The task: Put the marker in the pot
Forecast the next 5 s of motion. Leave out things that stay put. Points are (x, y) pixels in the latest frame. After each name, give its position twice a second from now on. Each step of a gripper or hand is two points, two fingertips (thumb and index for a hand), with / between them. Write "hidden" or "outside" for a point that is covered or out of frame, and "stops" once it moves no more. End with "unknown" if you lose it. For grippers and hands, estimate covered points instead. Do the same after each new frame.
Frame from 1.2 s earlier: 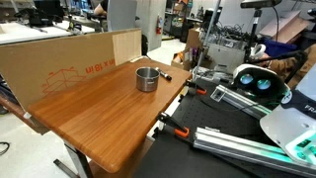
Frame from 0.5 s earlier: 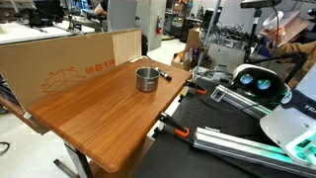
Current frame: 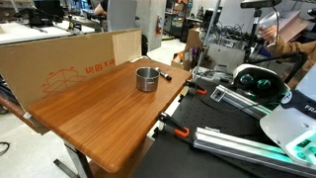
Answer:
black and white marker: (163, 74) (163, 74) (163, 74) (163, 74) (163, 74) (163, 74) (163, 74) (163, 74) (162, 72) (155, 66) (148, 50)
white VR controller: (268, 26) (261, 35) (251, 46) (243, 55) (238, 62) (235, 65) (232, 68) (231, 69) (234, 62) (240, 53) (248, 46)
operator's hand: (267, 28)/(260, 31) (260, 38)/(254, 41) (252, 48)/(248, 51) (245, 56)/(240, 59) (239, 63)/(234, 66) (236, 66)/(232, 70) (234, 70)/(230, 73) (232, 70)/(228, 74) (234, 64)/(229, 68) (239, 56)/(234, 59) (247, 49)/(242, 52)
gripper: (174, 2)/outside (176, 14)/(158, 9) (180, 25)/(165, 23) (182, 35)/(167, 35) (182, 50)/(168, 51) (180, 61)/(166, 63) (174, 67)/(159, 70) (170, 71)/(157, 74) (161, 71)/(156, 72) (154, 63)/(151, 63) (146, 44)/(142, 44)

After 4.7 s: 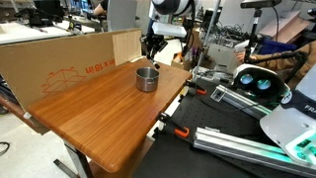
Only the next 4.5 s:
black and white marker: (153, 61) (146, 45) (143, 49) (144, 59) (149, 63) (147, 59) (147, 62) (147, 69) (146, 73) (146, 73)
white VR controller: (242, 49) (250, 45) (259, 45) (260, 50) (260, 53) (260, 55) (259, 57) (258, 57) (259, 51) (260, 43)
operator's hand: (242, 52)/(237, 55) (249, 48)/(244, 51) (256, 50)/(250, 53) (257, 54)/(252, 58) (257, 57)/(252, 60) (258, 59)/(252, 62) (257, 60)/(252, 63) (257, 61)/(252, 63) (257, 55)/(252, 58) (258, 49)/(252, 52)
gripper: (151, 58)/(148, 58) (144, 39)/(141, 39) (141, 42)/(137, 41) (141, 52)/(137, 52) (148, 55)/(144, 55) (143, 49)/(140, 49) (143, 53)/(139, 53) (148, 60)/(143, 61) (153, 60)/(138, 61) (152, 55)/(134, 55)

